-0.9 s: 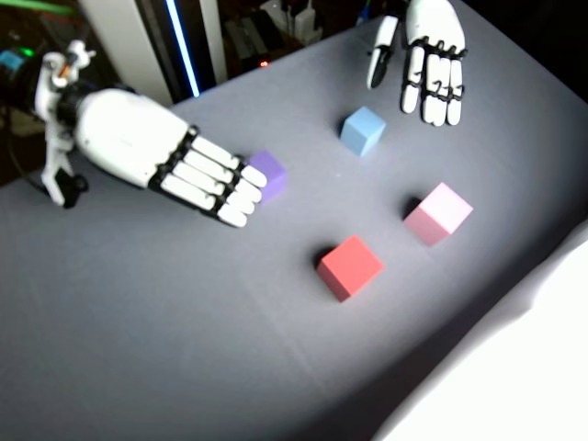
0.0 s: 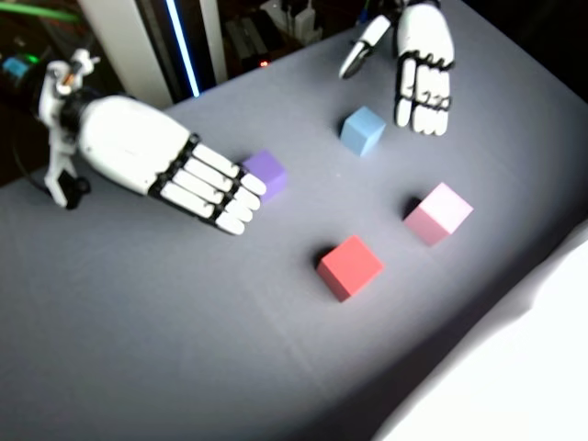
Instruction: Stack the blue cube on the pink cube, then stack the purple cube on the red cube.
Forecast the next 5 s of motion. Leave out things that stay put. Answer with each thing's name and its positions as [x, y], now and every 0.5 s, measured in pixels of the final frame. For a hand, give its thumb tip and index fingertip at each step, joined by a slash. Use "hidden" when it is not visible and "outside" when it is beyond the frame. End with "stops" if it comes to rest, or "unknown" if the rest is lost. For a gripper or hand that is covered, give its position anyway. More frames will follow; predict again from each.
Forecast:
light blue cube: [363, 131] [363, 131] [358, 124] [411, 141] [451, 162] [463, 181] [460, 193] stops
left robot hand: [191, 159]/[264, 191] [186, 164]/[257, 196] [185, 164]/[256, 198] [185, 164]/[256, 198] [185, 165]/[256, 198] [187, 166]/[257, 199] [187, 166]/[257, 199] [190, 160]/[262, 190] [194, 152]/[269, 179] [219, 161]/[288, 181] [241, 167]/[295, 187]
right robot hand: [342, 76]/[401, 125] [332, 105]/[382, 159] [344, 113]/[362, 149] [391, 132]/[421, 168] [427, 155]/[464, 191] [436, 174]/[481, 213] [432, 181]/[492, 228] [424, 140]/[495, 174] [416, 88]/[497, 104] [414, 79]/[483, 83] [413, 78]/[481, 79]

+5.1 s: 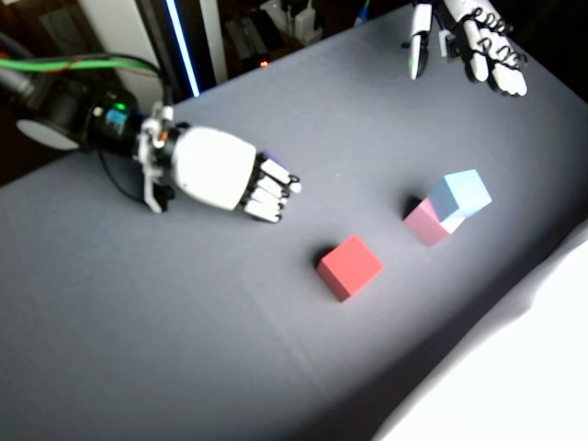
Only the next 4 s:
purple cube: [263, 175] hidden hidden hidden hidden hidden [370, 246] hidden [371, 249]
left robot hand: [244, 168]/[295, 188] [252, 178]/[293, 200] [276, 201]/[322, 223] [335, 220]/[383, 241] [345, 233]/[391, 256] [348, 236]/[393, 259] [345, 232]/[428, 266] [323, 216]/[419, 249] [262, 184]/[361, 220]
right robot hand: [413, 77]/[481, 79] [414, 74]/[481, 76] [412, 74]/[481, 81] [406, 80]/[471, 90] [392, 86]/[450, 101] [388, 83]/[448, 100] [388, 82]/[450, 98] [390, 82]/[452, 96] [390, 75]/[457, 88]

